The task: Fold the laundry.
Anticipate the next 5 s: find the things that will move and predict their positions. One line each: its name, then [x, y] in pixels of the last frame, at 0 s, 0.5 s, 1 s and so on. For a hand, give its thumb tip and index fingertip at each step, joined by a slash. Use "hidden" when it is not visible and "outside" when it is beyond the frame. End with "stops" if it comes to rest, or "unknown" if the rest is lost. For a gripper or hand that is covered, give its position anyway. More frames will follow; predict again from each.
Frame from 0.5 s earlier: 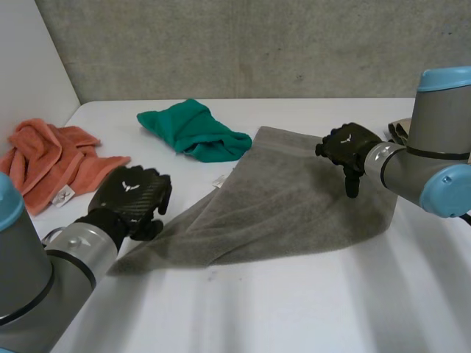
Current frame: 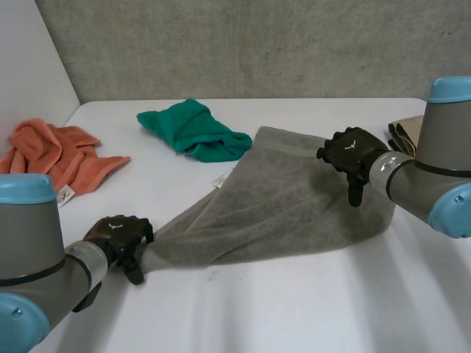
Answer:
gray towel: [280, 203] [253, 198] [227, 193] [217, 179] [249, 204] [245, 197] [245, 195] [255, 169] [261, 20] [257, 83] [254, 146]
left robot hand: [138, 281]/[150, 241] [122, 219]/[131, 189] [105, 157]/[113, 137] [113, 159]/[119, 142] [128, 210]/[133, 195] [116, 197]/[120, 183] [102, 181]/[106, 167] [86, 159]/[93, 146] outside outside outside
right robot hand: [355, 204]/[319, 157] [309, 174]/[284, 143] [263, 143]/[248, 129] [337, 160]/[325, 145] [347, 217]/[325, 174] [367, 183]/[351, 157] [397, 156]/[384, 143] [447, 157]/[431, 143] outside outside outside

